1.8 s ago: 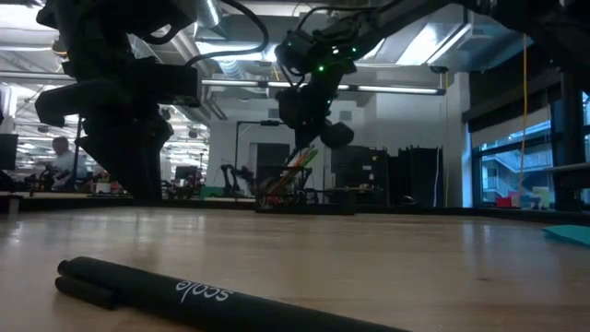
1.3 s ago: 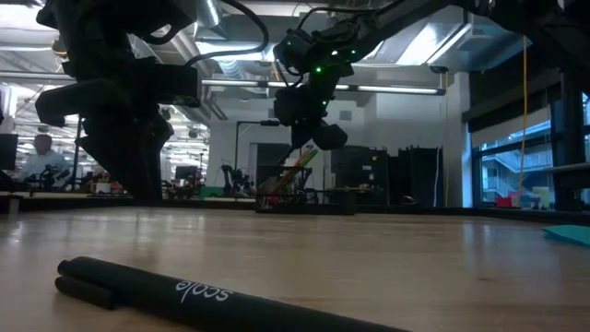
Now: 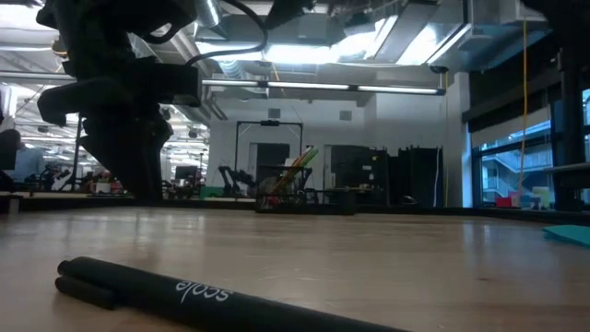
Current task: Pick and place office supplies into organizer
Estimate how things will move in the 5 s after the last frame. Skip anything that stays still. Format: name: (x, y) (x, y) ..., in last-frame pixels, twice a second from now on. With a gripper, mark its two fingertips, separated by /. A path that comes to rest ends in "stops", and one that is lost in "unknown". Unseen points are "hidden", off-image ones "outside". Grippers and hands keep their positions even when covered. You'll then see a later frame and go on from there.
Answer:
black pen with white logo: (244, 309) (244, 309) (244, 309) (244, 309) (243, 309) (236, 312) (231, 316) (251, 284) (270, 158) (277, 89) (265, 107)
robot's left gripper: (158, 200)/(151, 202) (171, 195)/(165, 196) (213, 142)/(193, 131) (190, 93)/(148, 75) (156, 218)/(65, 223) outside outside (141, 296)/(122, 304) (213, 168)/(208, 168) (230, 100)/(228, 99) (229, 114)/(227, 114)
robot's right gripper: (263, 32)/(268, 30) (320, 0)/(319, 14) (342, 27)/(337, 52) (347, 53)/(343, 76) (344, 54)/(341, 75) (344, 54)/(341, 76) (344, 54)/(341, 75) (344, 54)/(341, 75) (344, 54)/(341, 75) (327, 52)/(328, 74) (321, 45)/(323, 74)

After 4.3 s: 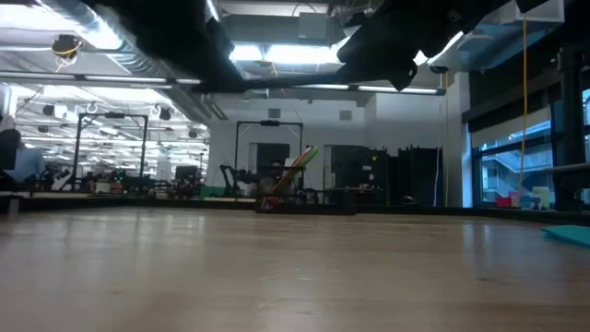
black pen with white logo: (281, 82) (270, 100) (259, 117) (274, 87) (284, 70) (286, 64) (286, 64) (286, 47) (284, 4) hidden hidden
robot's left gripper: (243, 90)/(241, 88) (225, 107)/(223, 106) (228, 122)/(226, 122) (251, 85)/(249, 85) (266, 68)/(264, 69) (267, 69)/(265, 70) (268, 67)/(265, 68) (252, 13)/(251, 2) outside outside outside
robot's right gripper: (341, 57)/(338, 77) (324, 36)/(326, 66) (324, 46)/(326, 78) (317, 52)/(324, 92) (320, 37)/(323, 80) (319, 49)/(321, 66) (320, 56)/(320, 63) (317, 69)/(319, 75) (297, 16)/(299, 21) outside outside

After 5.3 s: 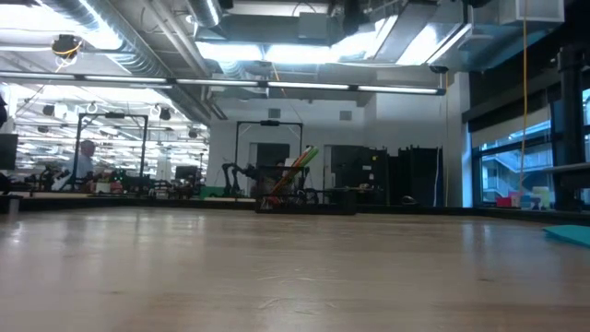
black pen with white logo: hidden hidden hidden (277, 3) (268, 61) (278, 105) (281, 143) (280, 171) (280, 178) stops
robot's left gripper: outside outside outside outside (271, 39)/(272, 38) (287, 94)/(288, 94) (288, 135)/(289, 135) (287, 158)/(288, 158) (283, 162)/(288, 163) (285, 98)/(290, 95) (291, 10)/outside
robot's right gripper: outside outside outside (283, 16)/(297, 39) (290, 43)/(306, 64) (289, 38)/(304, 62) (290, 37)/(305, 62) (293, 45)/(308, 68) (293, 45)/(308, 68) (337, 44)/(350, 71) (518, 92)/(530, 117)

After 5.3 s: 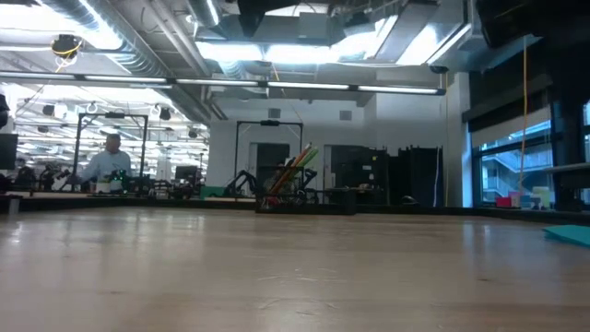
blue sticky note pad: (586, 236) (586, 236) (584, 239) (518, 239) (405, 234) (329, 229) stops
robot's left gripper: outside outside outside (294, 8)/outside (304, 109)/(307, 101) (311, 162)/(313, 156) (297, 205)/(297, 205) (296, 223)/(296, 223) (289, 227)/(289, 227) (282, 231)/(282, 231) (280, 232)/(280, 232)
robot's right gripper: (570, 86)/(575, 114) outside outside (571, 246)/(571, 246) (404, 252)/(404, 252) (341, 236)/(341, 237) (340, 238)/(340, 238) (340, 238)/(340, 238) (332, 211)/(335, 217) (338, 143)/(340, 155) (384, 154)/(370, 147)

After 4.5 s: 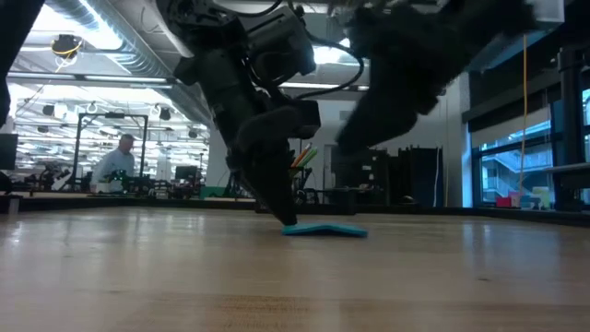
blue sticky note pad: (324, 230) (327, 230) (330, 230) (335, 229) (336, 229) (336, 226) (336, 225) (338, 221) (334, 190) (331, 152) (336, 117)
robot's left gripper: (282, 231)/(282, 231) (280, 232)/(280, 232) (285, 230)/(285, 230) (291, 228)/(291, 228) (291, 228)/(291, 228) (291, 228)/(291, 228) (291, 228)/(291, 228) (291, 228)/(291, 228) (298, 176)/(302, 173) (267, 101)/(270, 97) (237, 98)/(239, 95)
robot's right gripper: (338, 143)/(340, 155) (384, 154)/(370, 147) (377, 198)/(365, 181) (355, 217)/(340, 196) (351, 242)/(338, 216) (344, 230)/(335, 204) (344, 230)/(336, 206) (344, 227)/(341, 219) (347, 215)/(347, 213) (328, 126)/(328, 126) (341, 104)/(341, 104)

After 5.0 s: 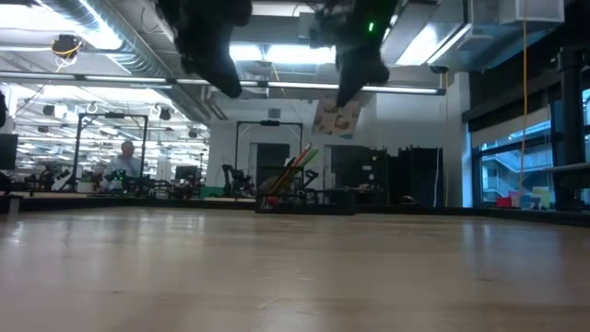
blue sticky note pad: (336, 117) (330, 143) (329, 162) (331, 178) (333, 194) (331, 201) (329, 205) stops
robot's left gripper: (237, 98)/(239, 95) (225, 61)/(227, 57) (217, 67)/(219, 64) (217, 68)/(219, 64) (217, 68)/(219, 65) (217, 68)/(219, 64) (217, 68)/(219, 64) (217, 68)/(219, 64) (219, 67)/(221, 64) (241, 62)/(243, 58) (268, 93)/(270, 89)
robot's right gripper: (341, 104)/(341, 104) (326, 132)/(326, 131) (329, 158)/(329, 157) (329, 180)/(329, 180) (328, 184)/(328, 183) (329, 195)/(328, 194) (330, 197)/(329, 191) (327, 192)/(325, 183) (345, 146)/(353, 148) (425, 98)/(440, 103) outside

